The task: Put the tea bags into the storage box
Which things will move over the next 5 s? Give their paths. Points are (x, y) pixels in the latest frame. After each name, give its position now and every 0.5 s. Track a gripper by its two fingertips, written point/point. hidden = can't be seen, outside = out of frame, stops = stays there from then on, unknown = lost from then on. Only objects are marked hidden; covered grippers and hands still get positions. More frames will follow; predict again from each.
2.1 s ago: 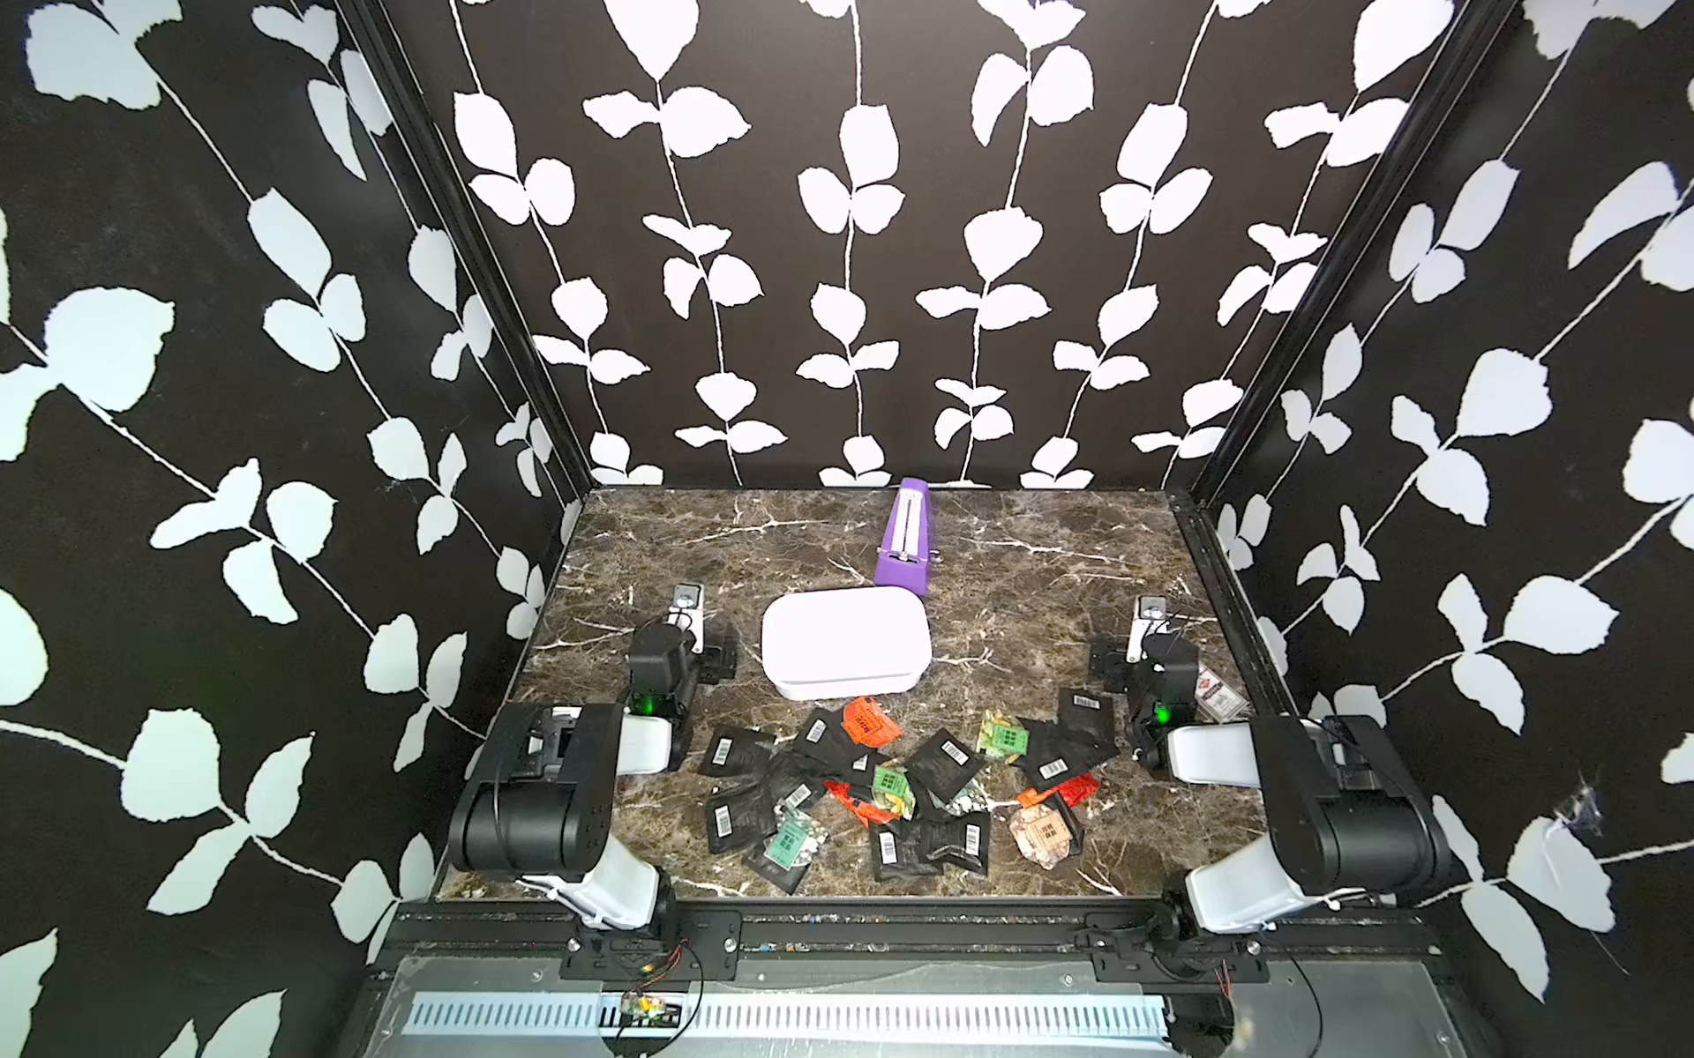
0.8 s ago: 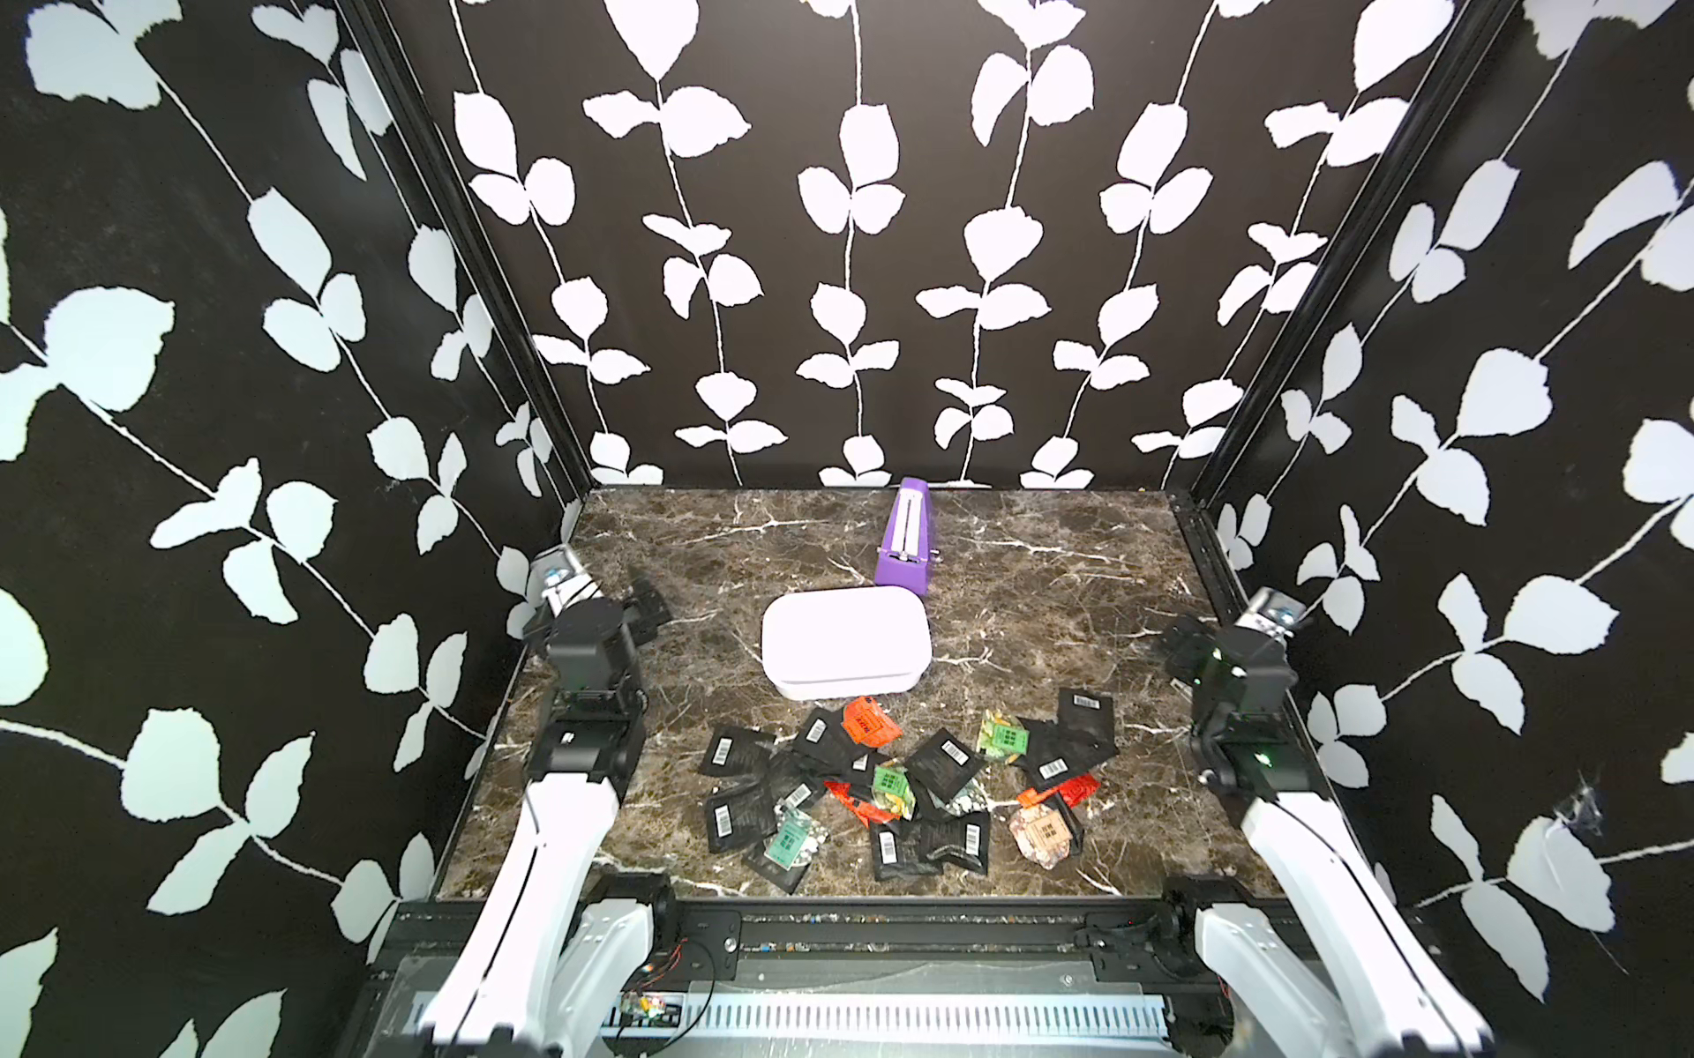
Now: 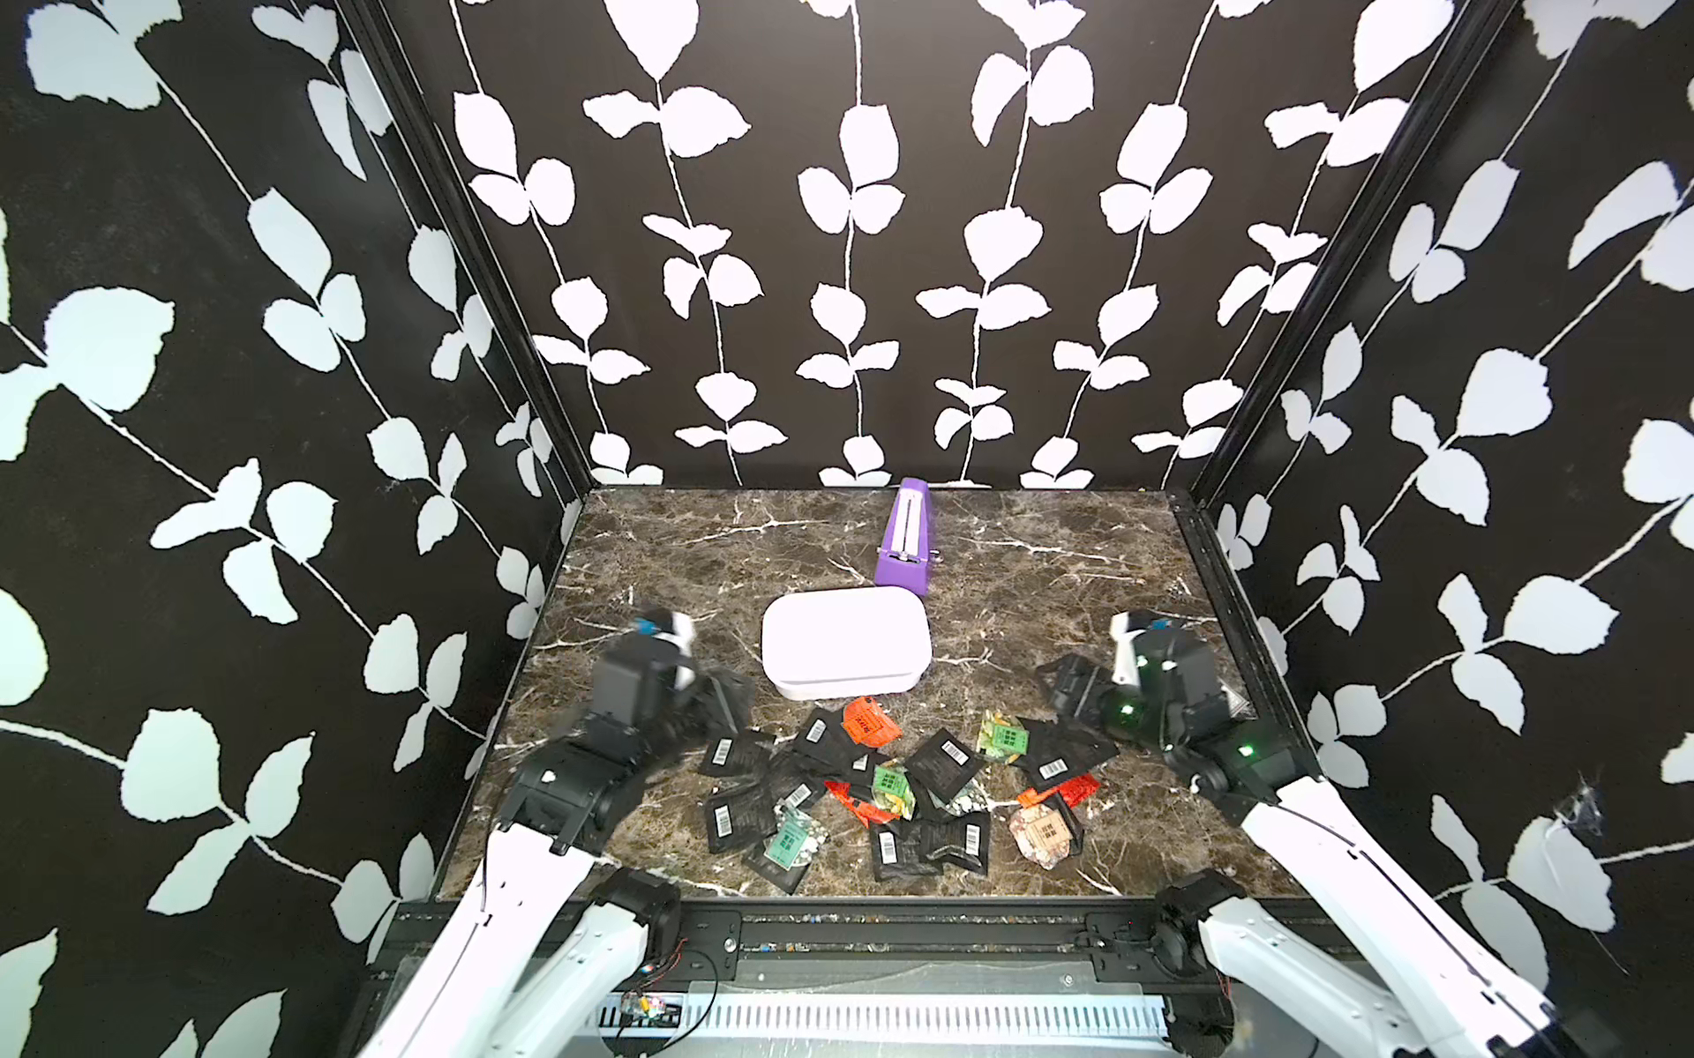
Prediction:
black tea bag with barcode: (945, 767) (945, 767) (945, 767) (945, 767) (946, 766) (948, 764) (948, 764) (948, 764) (956, 743) (961, 688) (879, 638)
left gripper: (738, 685)/(733, 733) (887, 743)/(873, 786) (929, 741)/(916, 780) (938, 747)/(921, 785) (939, 753)/(921, 788) (937, 756)/(921, 791) (937, 756)/(921, 791) (937, 756)/(921, 791) (948, 709)/(932, 749) (863, 738)/(847, 778) (833, 756)/(815, 793)
right gripper: (1056, 659)/(1040, 688) (1008, 722)/(1000, 754) (990, 741)/(987, 770) (977, 747)/(979, 778) (971, 752)/(975, 781) (966, 756)/(971, 783) (964, 761)/(967, 781) (963, 767)/(963, 775) (971, 743)/(971, 751) (977, 682)/(977, 690) (893, 629)/(894, 640)

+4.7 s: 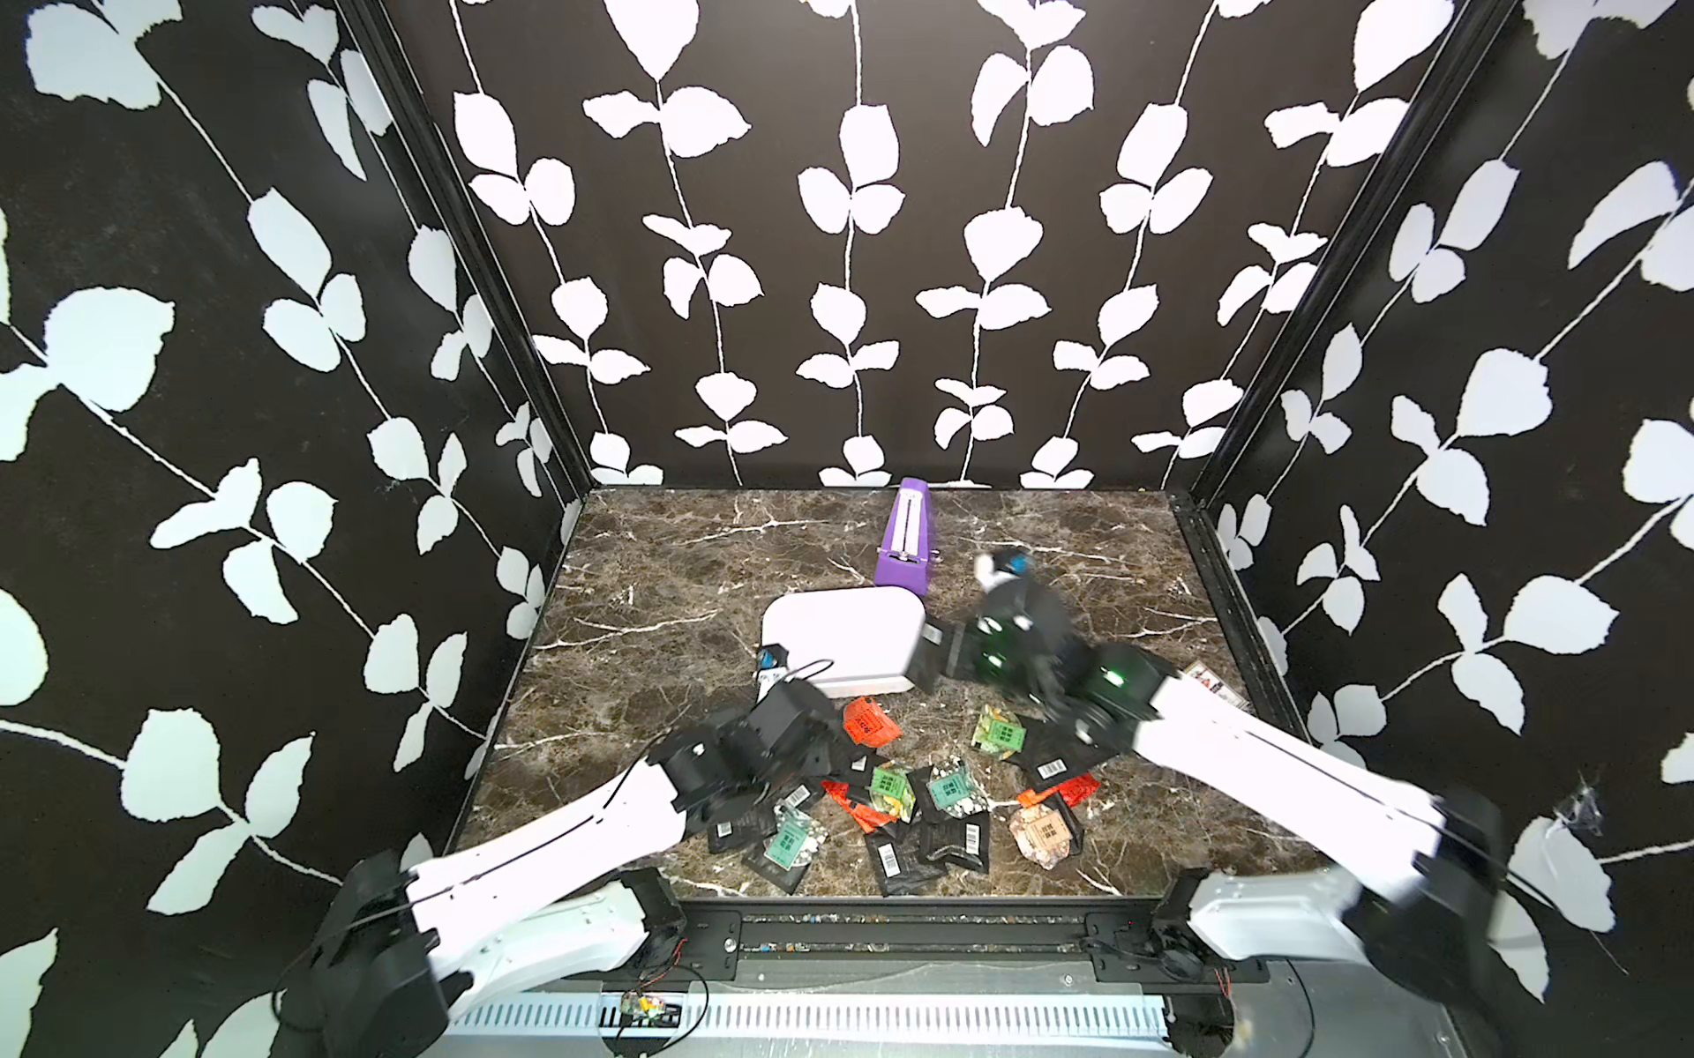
black tea bag with barcode: (926, 653) (855, 630) (817, 631) (823, 656) stops
teal patterned tea bag: (950, 788) (950, 788) (950, 788) (950, 788) (950, 788) (950, 788) (950, 788) (950, 788) (950, 788) (954, 786) (944, 721)
left gripper: (847, 751)/(829, 788) (826, 758)/(809, 795) (816, 761)/(800, 798) (848, 755)/(832, 792) (919, 748)/(904, 785) (945, 754)/(930, 791) (949, 765)/(933, 801) (950, 772)/(934, 807) (950, 772)/(934, 807) (950, 770)/(934, 804) (901, 759)/(885, 795)
right gripper: (942, 651)/(942, 659) (868, 618)/(870, 631) (837, 598)/(839, 620) (909, 630)/(908, 663) (1005, 720)/(1003, 753) (988, 761)/(990, 793) (973, 773)/(976, 803) (971, 781)/(973, 806) (970, 787)/(972, 805) (971, 791)/(973, 801) (961, 727)/(961, 735)

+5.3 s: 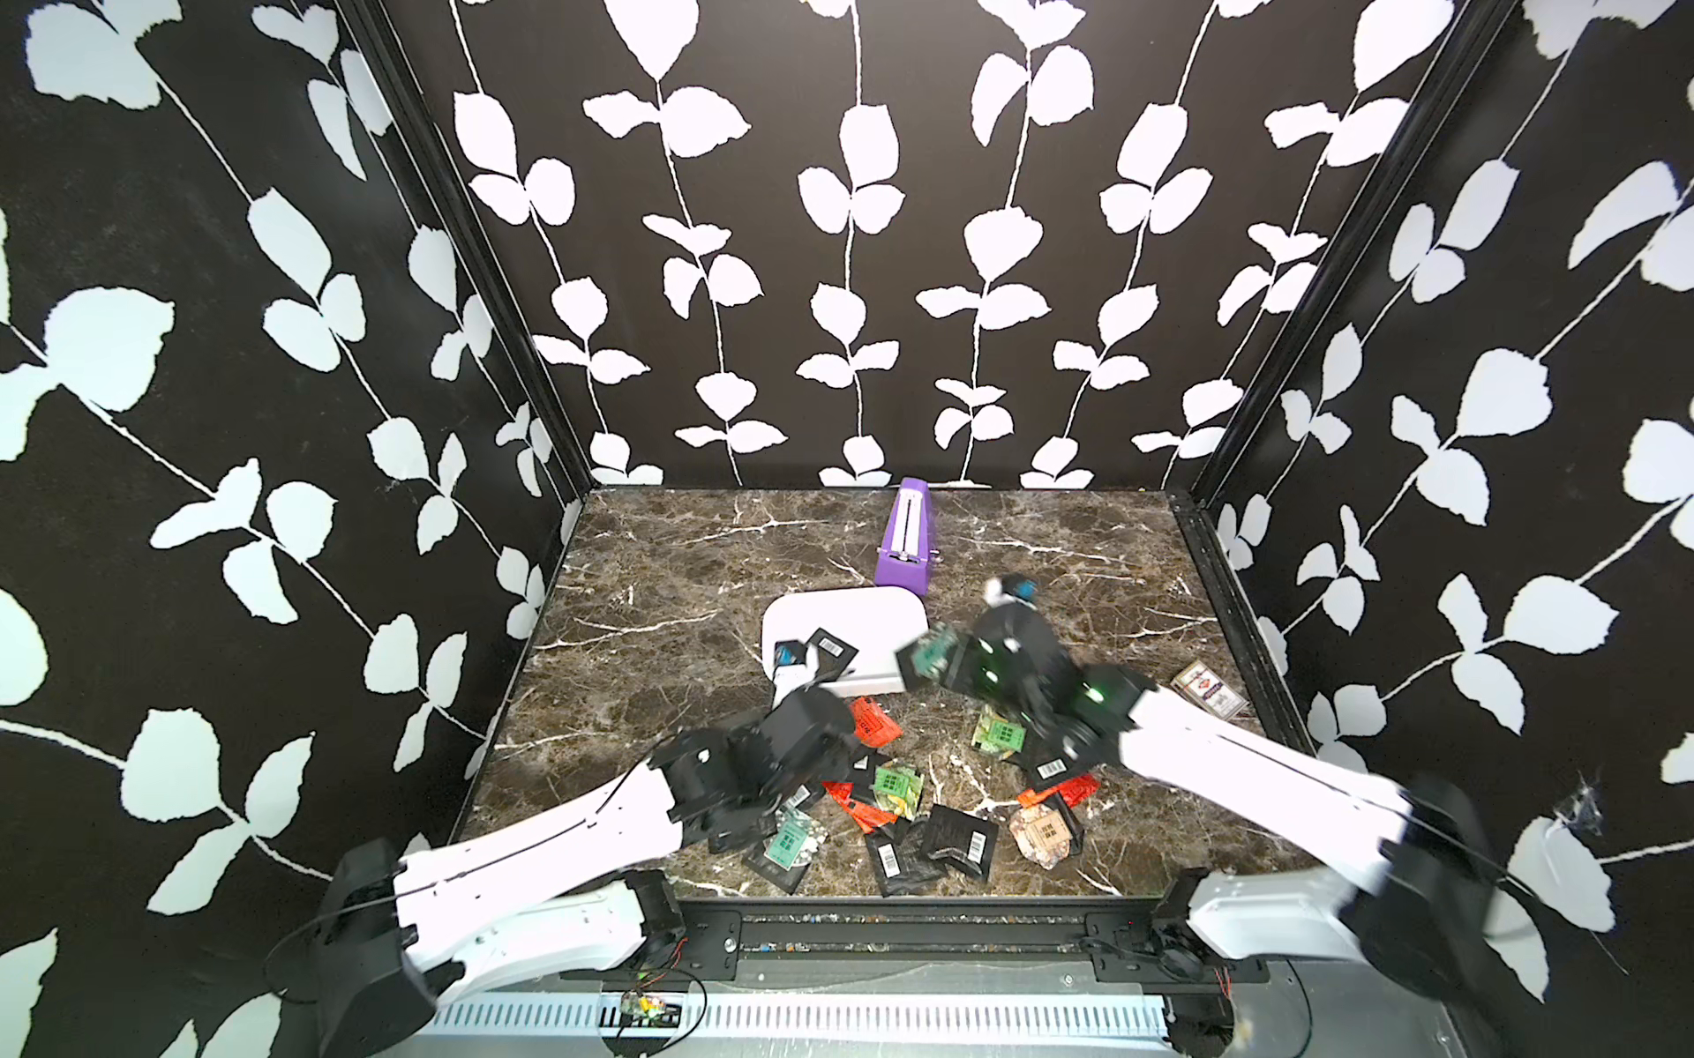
teal patterned tea bag: (929, 659) (850, 645) stops
black tea bag with barcode: (961, 841) (961, 841) (961, 841) (961, 841) (961, 841) (961, 841) (961, 841) (961, 840) (969, 796) (925, 697) (867, 652)
left gripper: (852, 751)/(836, 788) (834, 762)/(818, 799) (882, 779)/(869, 816) (941, 808)/(928, 845) (947, 815)/(934, 849) (943, 816)/(930, 849) (942, 817)/(929, 849) (942, 817)/(929, 849) (920, 774)/(907, 809) (856, 760)/(841, 797) (825, 769)/(809, 806)
right gripper: (948, 664)/(948, 672) (868, 632)/(871, 643) (955, 670)/(953, 702) (985, 806)/(987, 838) (985, 826)/(986, 858) (983, 828)/(983, 858) (979, 831)/(979, 855) (975, 838)/(975, 851) (985, 800)/(985, 808) (942, 696)/(942, 704) (903, 631)/(904, 648)

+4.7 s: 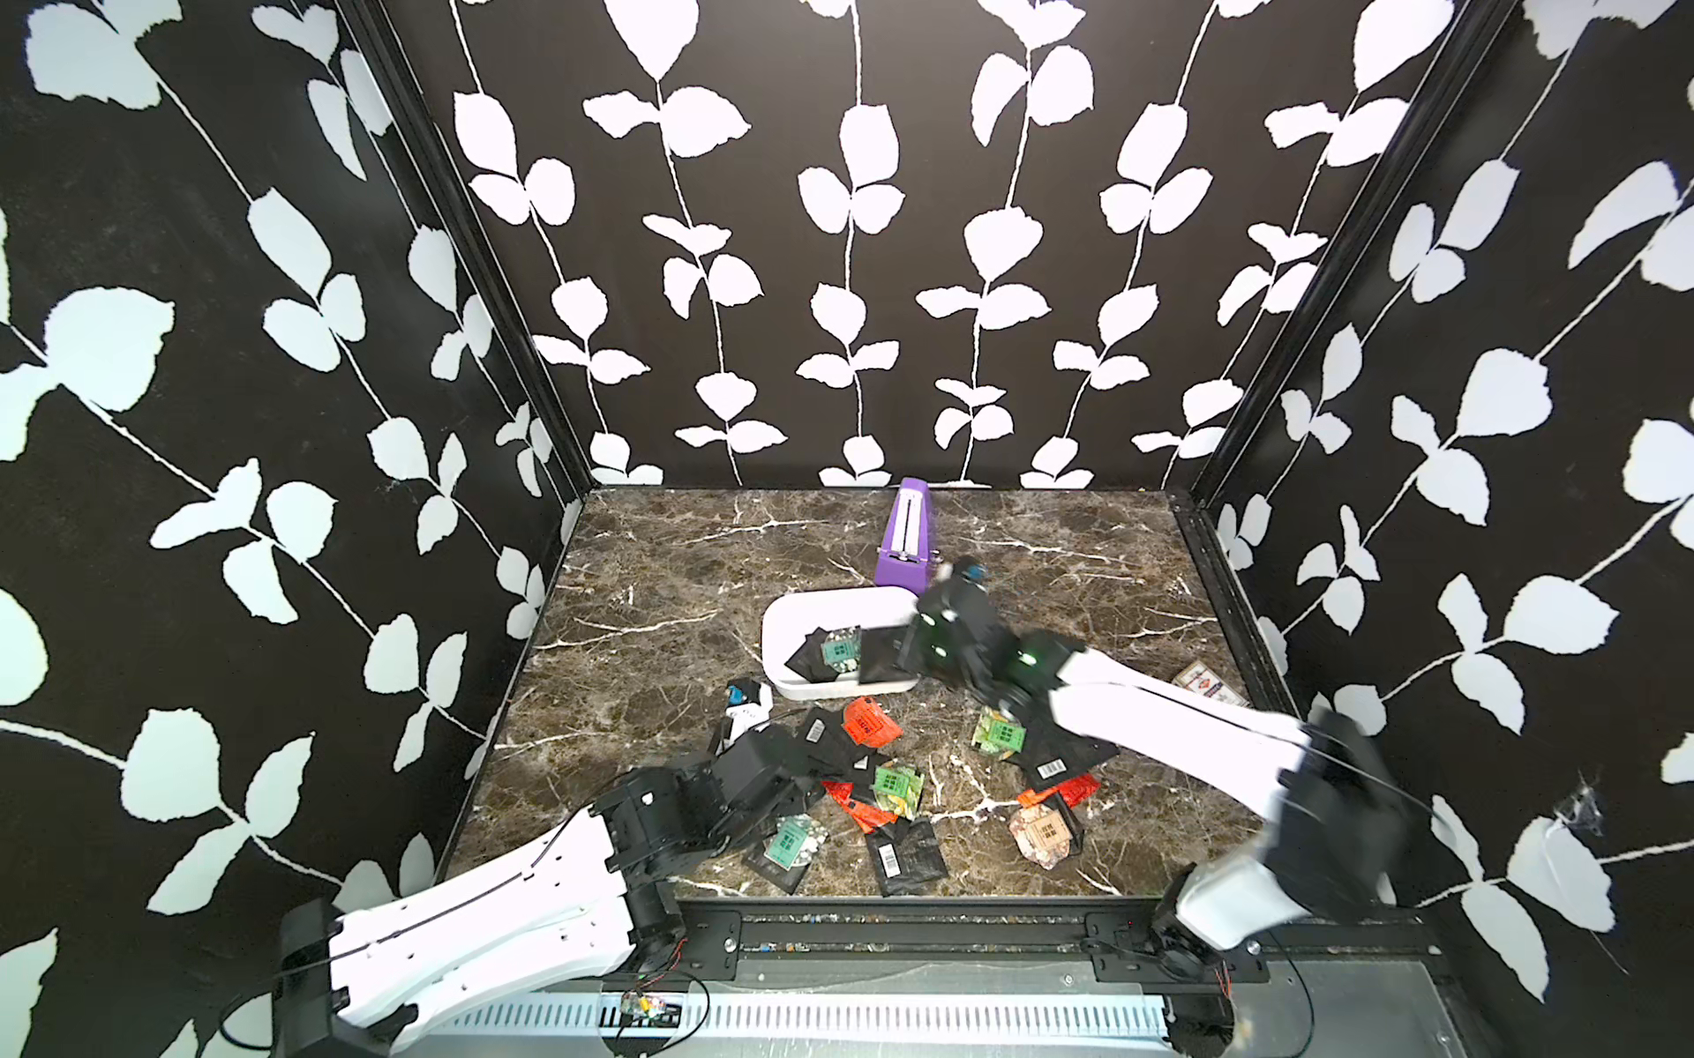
black tea bag with barcode: (892, 651) (851, 652) (826, 653) stops
peach patterned tea bag: (1046, 833) (1046, 833) (1046, 833) (1046, 833) (1046, 833) (1046, 833) (1031, 815) (993, 760) (908, 665) (852, 636) (865, 659)
left gripper: (823, 770)/(807, 807) (827, 768)/(811, 805) (874, 762)/(859, 800) (961, 774)/(948, 812) (1008, 793)/(995, 831) (1008, 791)/(995, 828) (979, 776)/(965, 813) (926, 764)/(912, 802) (855, 763)/(840, 802) (829, 769)/(814, 806) (860, 753)/(844, 792)
right gripper: (908, 645)/(908, 653) (900, 622)/(901, 645) (961, 661)/(962, 694) (1051, 756)/(1051, 791) (1069, 807)/(1072, 841) (1061, 817)/(1064, 844) (1050, 812)/(1051, 827) (1014, 763)/(1014, 771) (928, 663)/(928, 671) (874, 614)/(875, 631) (949, 628)/(950, 662)

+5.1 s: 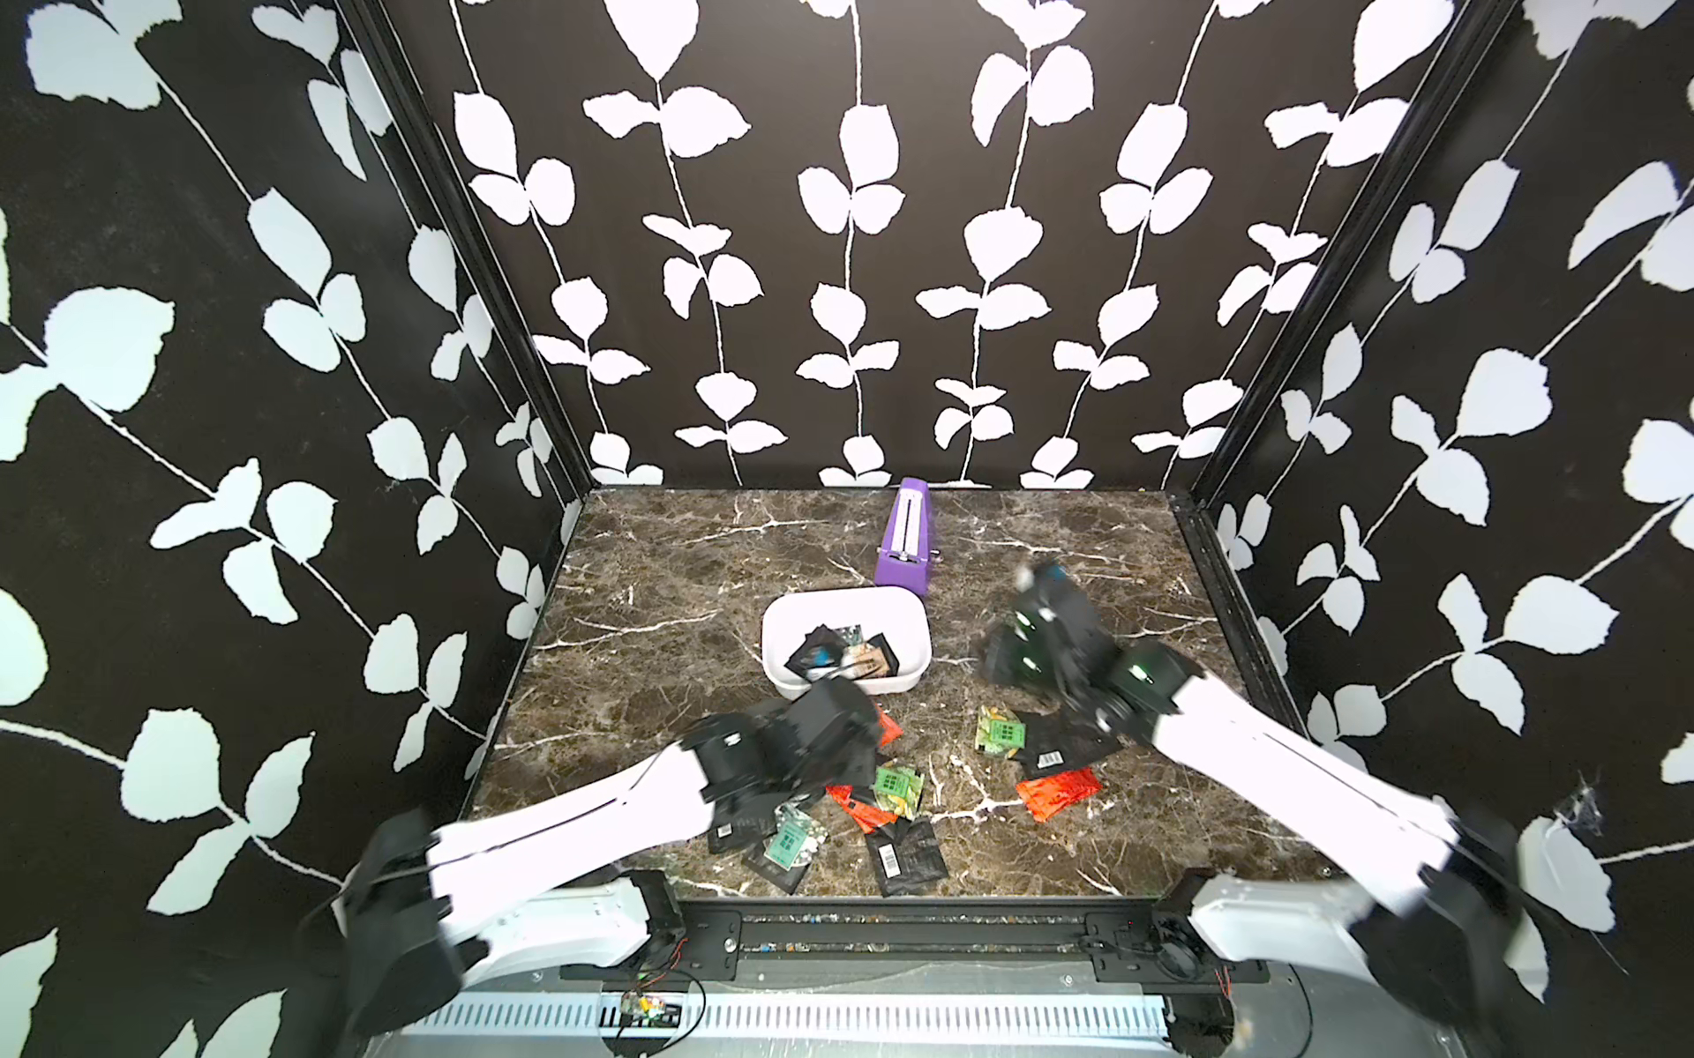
green patterned tea bag: (998, 730) (998, 730) (998, 730) (999, 732) (1000, 734) (1000, 735) (1000, 735) (1000, 735) (1001, 736) (1002, 725) (981, 667)
left gripper: (881, 743)/(865, 783) (1003, 712)/(990, 749) (1019, 714)/(1006, 749) (1015, 712)/(1000, 745) (1010, 710)/(995, 742) (1008, 709)/(993, 741) (1008, 709)/(993, 741) (1008, 709)/(993, 741) (1006, 709)/(990, 741) (995, 701)/(979, 734) (936, 678)/(920, 718)
right gripper: (990, 645)/(990, 680) (1061, 717)/(1061, 751) (1053, 719)/(1056, 751) (1050, 722)/(1053, 750) (1047, 724)/(1050, 749) (1042, 725)/(1045, 747) (1039, 725)/(1041, 746) (1038, 725)/(1040, 746) (1026, 733)/(1029, 745) (1022, 722)/(1022, 730) (996, 662)/(996, 670)

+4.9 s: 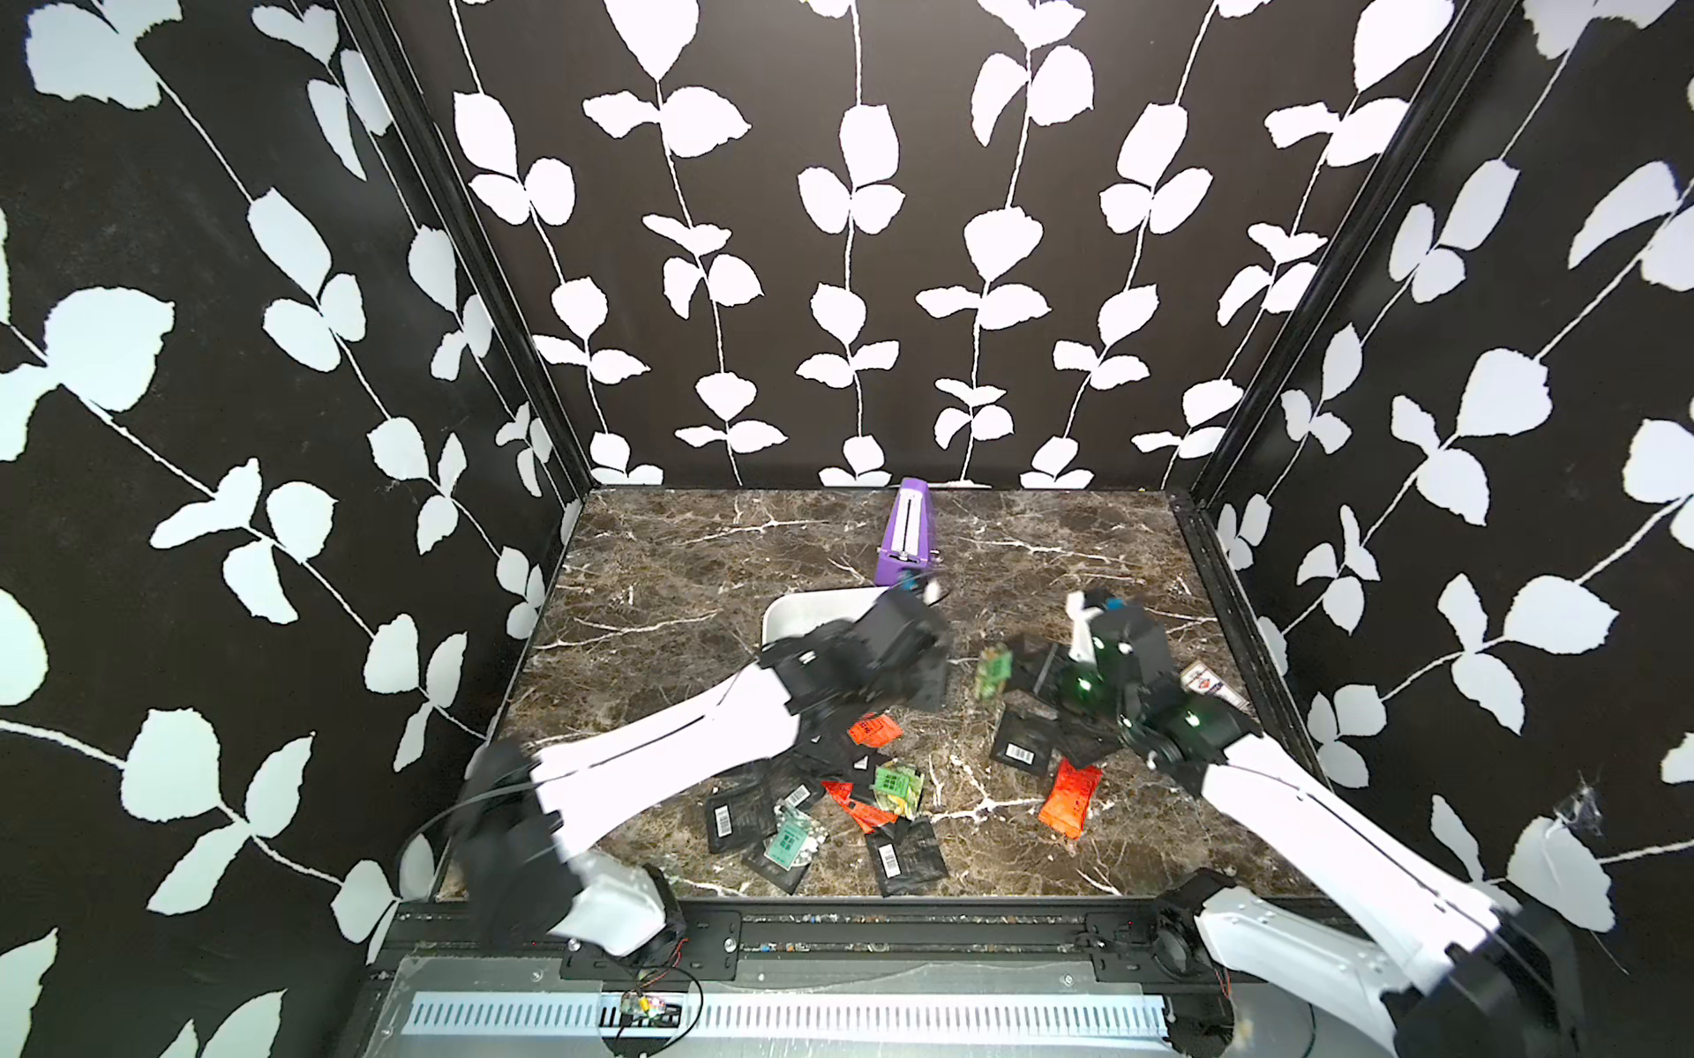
green patterned tea bag: (998, 672) (912, 649) (866, 637) stops
black tea bag with barcode: (1024, 741) (1024, 741) (1024, 741) (1024, 741) (1024, 741) (1024, 741) (1024, 741) (1024, 741) (1024, 741) (1026, 728) (982, 675)
left gripper: (950, 669)/(934, 709) (879, 714)/(863, 753) (847, 739)/(831, 779) (956, 719)/(942, 758) (1022, 713)/(1008, 750) (1035, 717)/(1019, 751) (1029, 717)/(1011, 751) (1022, 717)/(1003, 750) (1019, 717)/(1000, 749) (1015, 707)/(995, 741) (937, 712)/(918, 750)
right gripper: (1014, 669)/(1014, 677) (924, 633)/(926, 642) (913, 604)/(914, 629) (1031, 685)/(1031, 719) (1078, 730)/(1080, 763) (1072, 733)/(1074, 763) (1063, 733)/(1066, 760) (1055, 731)/(1057, 752) (1049, 731)/(1051, 744) (1051, 723)/(1051, 731) (1007, 667)/(1007, 675)

